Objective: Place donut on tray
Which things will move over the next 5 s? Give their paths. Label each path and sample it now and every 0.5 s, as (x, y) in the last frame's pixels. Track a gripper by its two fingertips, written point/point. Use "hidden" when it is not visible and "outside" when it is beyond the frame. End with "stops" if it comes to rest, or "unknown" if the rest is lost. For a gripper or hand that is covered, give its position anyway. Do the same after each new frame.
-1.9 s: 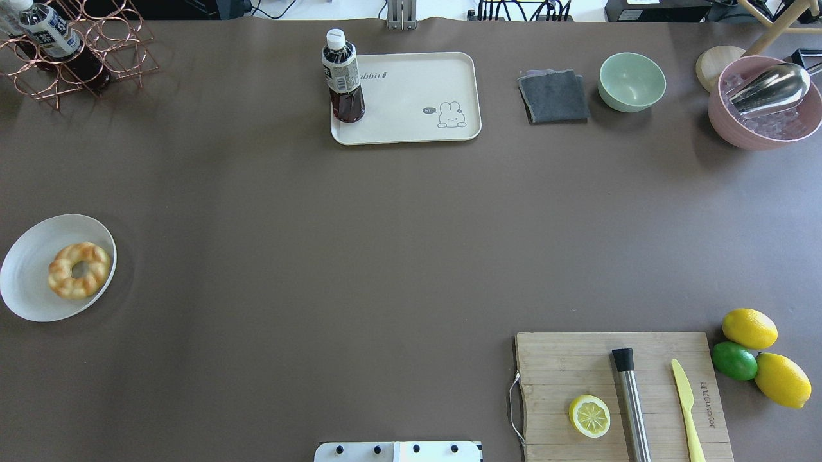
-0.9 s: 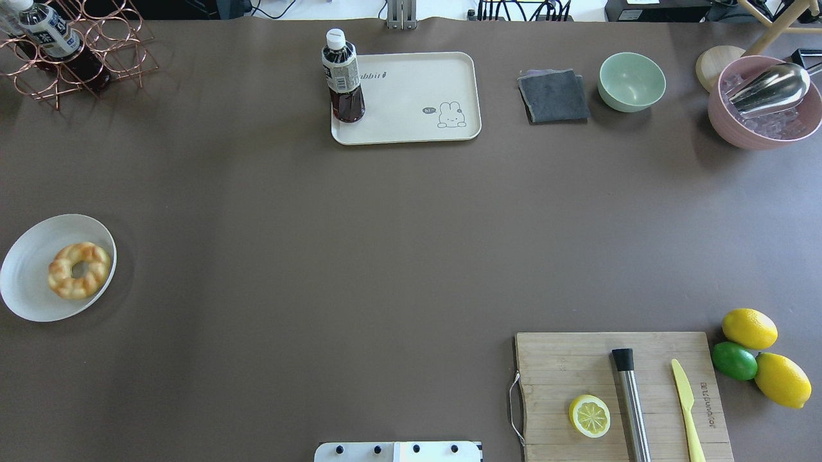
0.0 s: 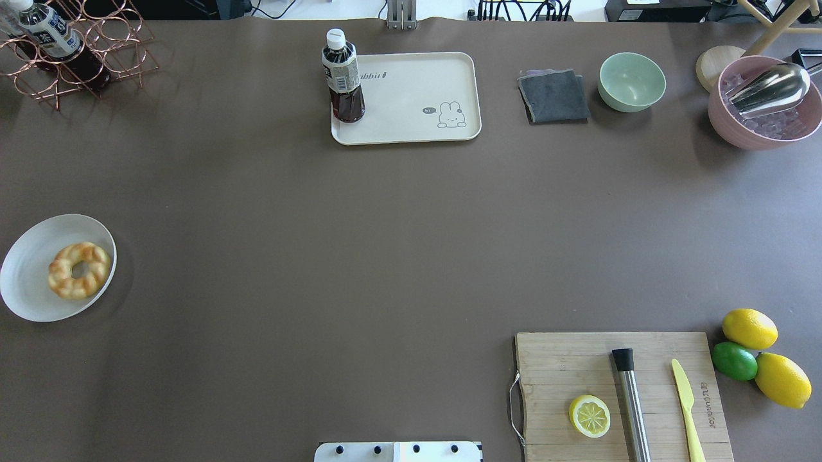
white round plate: (58, 268) (58, 268) (58, 268) (58, 268) (57, 268) (74, 264) (124, 239) (203, 205) (302, 201) (394, 199) (430, 204)
golden twisted donut: (78, 271) (78, 271) (78, 271) (78, 271) (77, 271) (95, 267) (144, 241) (221, 203) (315, 194) (403, 188) (439, 193)
robot's left gripper: outside outside outside outside/(9, 265) outside/(20, 265) (17, 268)/(19, 268) (68, 239)/(70, 239) (149, 222)/(150, 221) (262, 223)/(264, 222) (337, 226)/(339, 225) (373, 236)/(376, 235)
robot's right gripper: outside (820, 214)/outside (804, 211)/outside (784, 200)/outside (782, 199)/(821, 197) (780, 196)/(818, 194) (739, 162)/(776, 163) (658, 146)/(695, 154) (583, 152)/(621, 165) (529, 177)/(570, 191) (515, 186)/(555, 201)

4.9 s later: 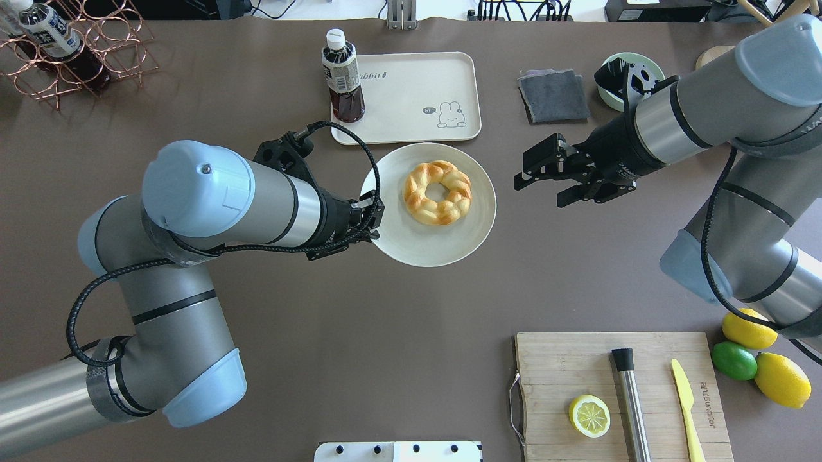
white round plate: (429, 204) (439, 206) (443, 206) (447, 205) (450, 203) (453, 199) (456, 186) (452, 145) (443, 113) (433, 102) (423, 90)
golden twisted donut: (438, 193) (448, 194) (452, 193) (457, 192) (460, 190) (462, 186) (466, 174) (464, 139) (454, 110) (444, 101) (433, 91)
robot's left gripper: (371, 234)/(373, 233) (381, 237)/(384, 236) (389, 236)/(391, 235) (391, 236)/(393, 234) (391, 236)/(393, 235) (362, 243)/(396, 219) (312, 223)/(359, 185) (272, 221)/(317, 183) (243, 226)/(287, 188) (175, 231)/(223, 198) (150, 228)/(199, 196)
robot's right gripper: (516, 185)/(555, 200) (507, 197)/(547, 213) (502, 206)/(540, 221) (504, 213)/(523, 221) (510, 218)/(512, 219) (511, 218)/(513, 219) (513, 213)/(515, 214) (501, 167)/(503, 168) (478, 129)/(479, 130) (452, 126)/(453, 128) (443, 124)/(444, 125)

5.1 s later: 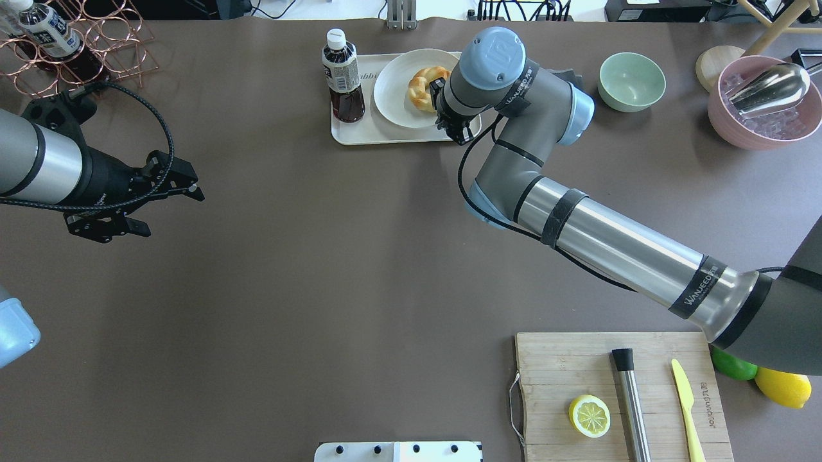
robot's left gripper: (150, 228)/(199, 196) (149, 228)/(199, 196) (115, 221)/(166, 193) (37, 211)/(93, 199) outside/(46, 215) outside/(31, 228) outside/(22, 230) outside outside outside outside
robot's right gripper: (442, 123)/(443, 125) (439, 116)/(442, 123) (430, 95)/(448, 128) (460, 95)/(494, 125) (540, 89)/(582, 108) (640, 84)/(684, 94) (728, 112)/(775, 112) (796, 143)/outside outside outside outside

